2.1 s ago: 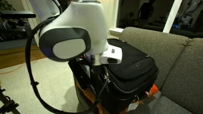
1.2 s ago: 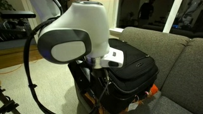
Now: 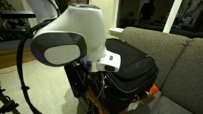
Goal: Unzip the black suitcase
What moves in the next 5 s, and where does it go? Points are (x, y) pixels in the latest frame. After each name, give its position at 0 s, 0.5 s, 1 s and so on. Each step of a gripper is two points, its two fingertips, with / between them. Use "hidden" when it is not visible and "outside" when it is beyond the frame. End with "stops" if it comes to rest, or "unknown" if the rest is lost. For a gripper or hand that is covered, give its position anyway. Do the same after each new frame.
robot gripper: (99, 92)/(105, 89) (100, 90)/(106, 87) (99, 91)/(105, 87) (97, 91)/(104, 87) (96, 88)/(102, 84) (95, 84)/(102, 80) (95, 82)/(101, 78) (95, 82)/(102, 78) (96, 83)/(102, 79) (97, 84)/(103, 80) (99, 84)/(103, 80)

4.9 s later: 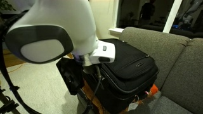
metal zipper pull: (103, 79) (104, 79) (104, 79) (104, 79) (104, 78) (103, 78) (103, 76) (102, 73) (101, 71) (101, 69) (100, 67)
robot gripper: (98, 84)/(103, 80) (100, 83)/(103, 80) (101, 82)/(103, 81) (101, 82)/(103, 81) (101, 82)/(103, 81) (101, 81)/(103, 80) (100, 80)/(102, 78) (99, 78)/(100, 77) (98, 76)/(99, 75) (97, 74)/(99, 73) (96, 73)/(98, 72)

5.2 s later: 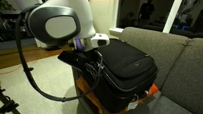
metal zipper pull: (100, 66) (98, 65) (97, 63) (94, 62) (91, 62) (88, 61) (86, 61) (84, 60) (83, 59) (82, 58) (80, 57)
robot gripper: (96, 73)/(97, 72) (94, 71)/(96, 70) (92, 70)/(94, 69) (90, 68)/(92, 67) (88, 66)/(89, 65) (85, 65)/(87, 64) (84, 63)/(85, 62) (82, 62)/(84, 61) (80, 60)/(82, 59) (80, 59)/(82, 58) (79, 58)/(81, 57)

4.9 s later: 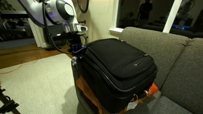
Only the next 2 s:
metal zipper pull: (81, 57) (80, 56) (78, 55) (77, 54) (77, 53)
robot gripper: (79, 58)/(81, 58) (78, 57)/(80, 57) (77, 56)/(79, 56) (75, 55)/(77, 55) (70, 56)/(75, 55)

